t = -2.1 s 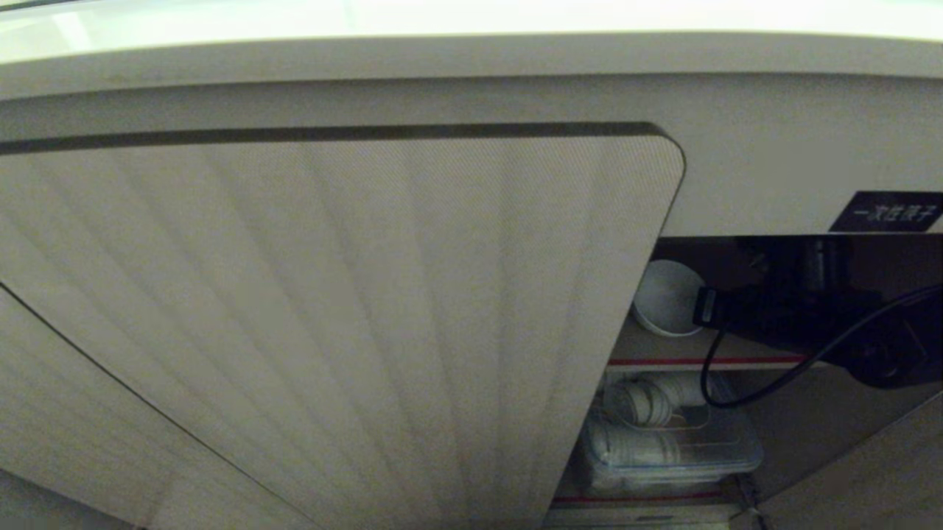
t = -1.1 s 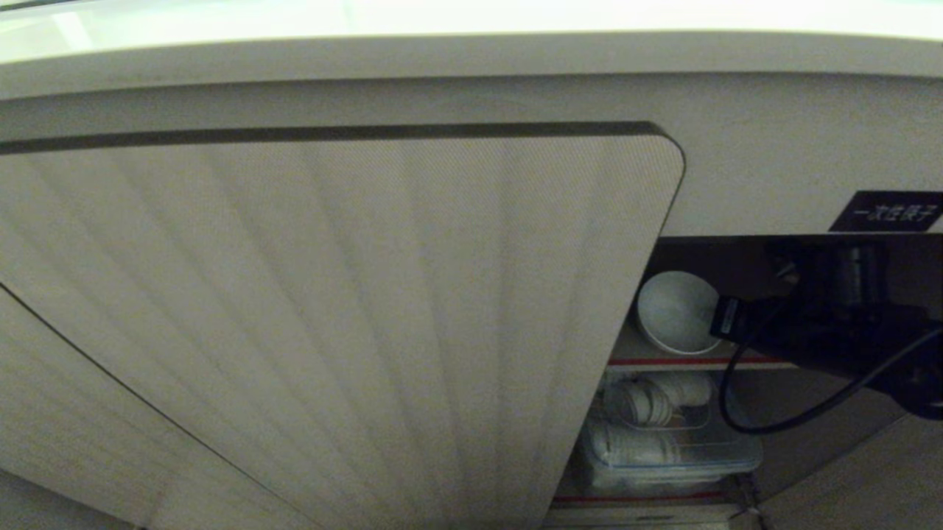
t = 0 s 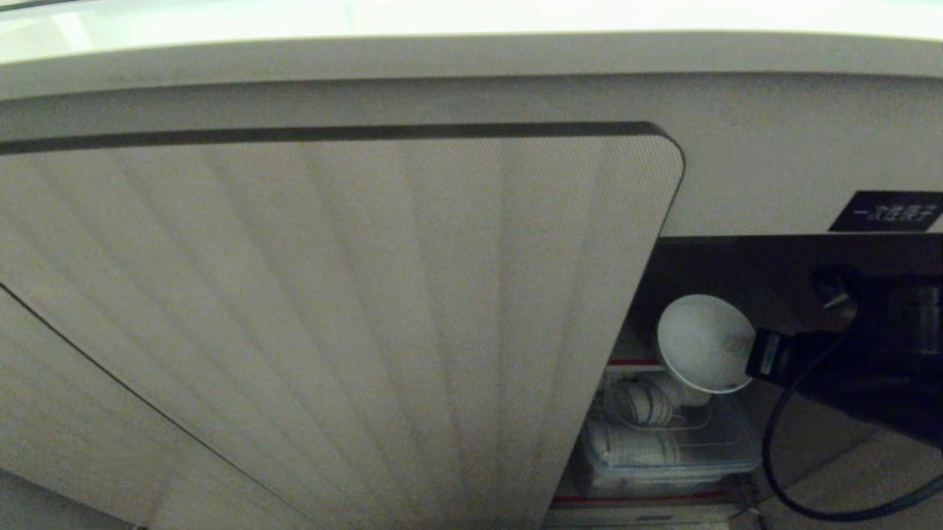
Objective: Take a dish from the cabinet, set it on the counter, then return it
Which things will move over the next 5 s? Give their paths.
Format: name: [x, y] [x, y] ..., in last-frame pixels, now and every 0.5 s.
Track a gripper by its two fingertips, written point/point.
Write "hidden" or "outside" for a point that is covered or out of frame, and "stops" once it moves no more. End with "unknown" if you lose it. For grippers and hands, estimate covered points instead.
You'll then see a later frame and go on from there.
white bowl: [707, 344] [722, 363] [738, 382] [748, 404] [760, 435] [775, 474] [789, 510] [797, 526] [797, 529] hidden hidden
robot's right gripper: [729, 347]/[735, 349] [747, 366]/[753, 367] [759, 379]/[766, 380] [767, 397]/[773, 399] [784, 427]/[790, 429] [796, 461]/[803, 462] [812, 515]/[819, 515] outside outside outside outside

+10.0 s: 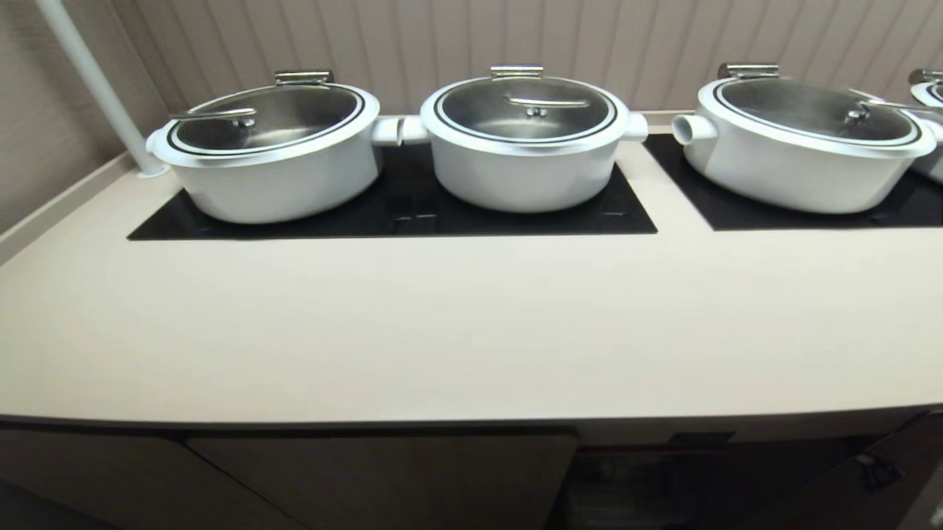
white bowl: hidden hidden hidden hidden hidden hidden hidden hidden hidden [748, 487] [693, 416]
robot's right gripper: outside outside outside outside outside outside outside outside outside [773, 492]/[781, 491] [712, 415]/[719, 418]

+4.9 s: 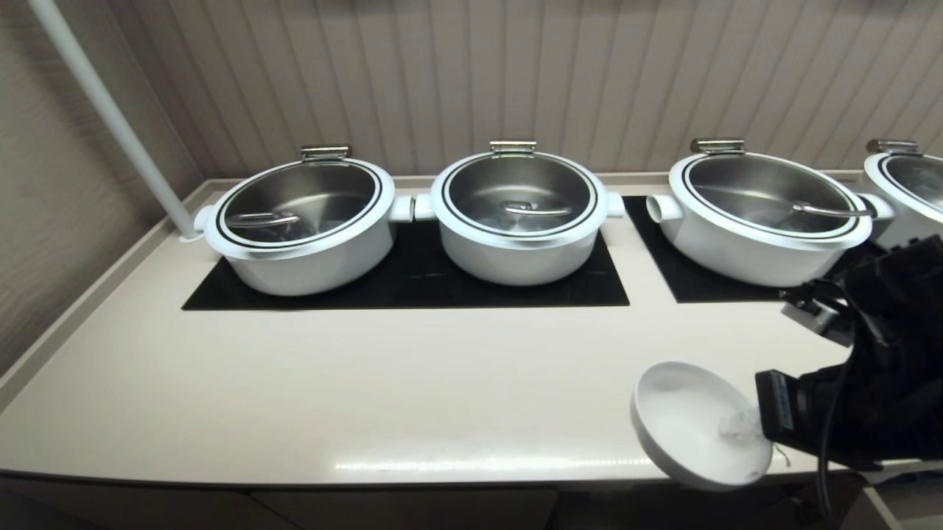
white bowl: [701, 425] [670, 392] [664, 391] [659, 391] [662, 396] [659, 395] [658, 398] stops
robot's right gripper: [725, 428]/[732, 431] [697, 399]/[705, 402] [693, 404]/[701, 407] [689, 403]/[696, 406] [693, 409]/[700, 412] [688, 408]/[695, 412] [687, 410]/[693, 413] [682, 410]/[700, 419] [669, 404]/[723, 429] [664, 381]/[730, 411] [671, 355]/[743, 364]

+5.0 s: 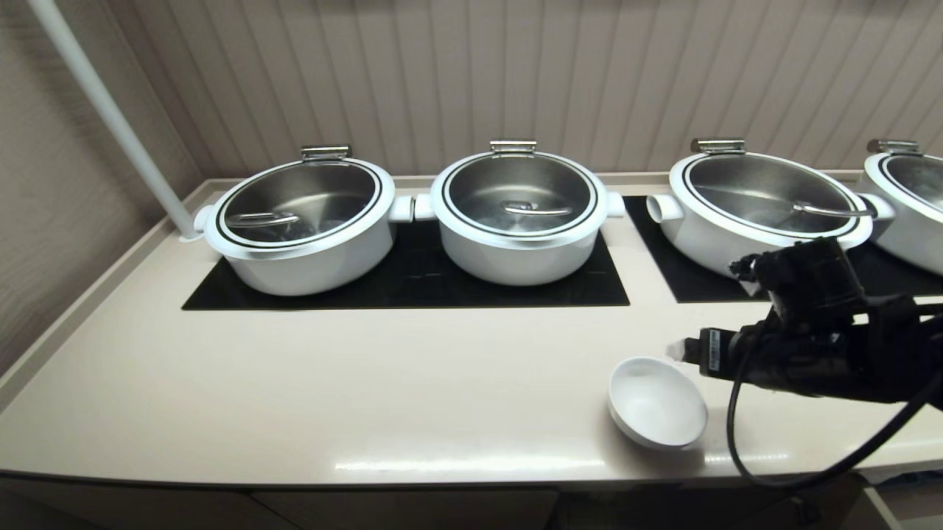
robot's right gripper: [671, 355]/[743, 364] [719, 343]/[735, 342] [846, 389]/[849, 389] [904, 487]/[908, 487] outside outside outside outside outside outside outside

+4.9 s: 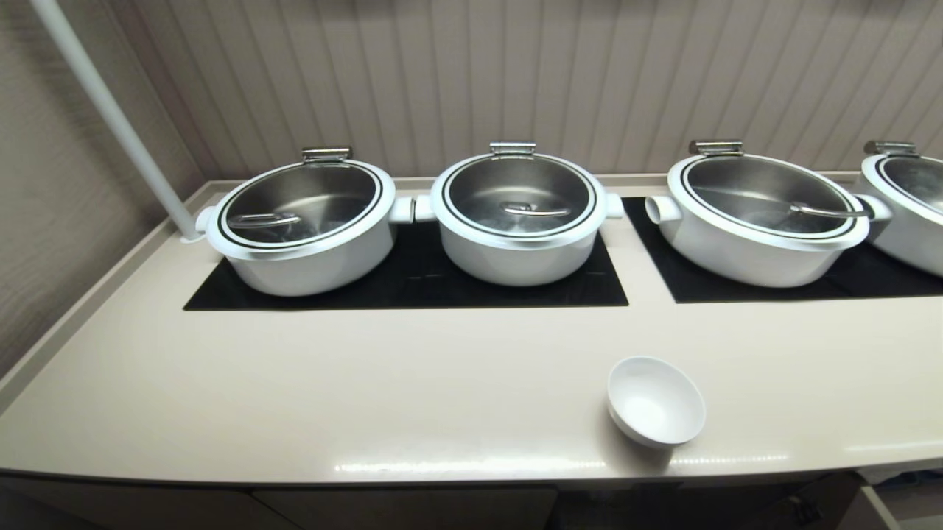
robot's right gripper: outside outside outside outside [807, 220]/[811, 219] [708, 248]/[711, 248] [696, 301]/[699, 301] [701, 349]/[704, 348] [685, 367]/[704, 364] [672, 378]/[722, 370] [662, 391]/[722, 381]

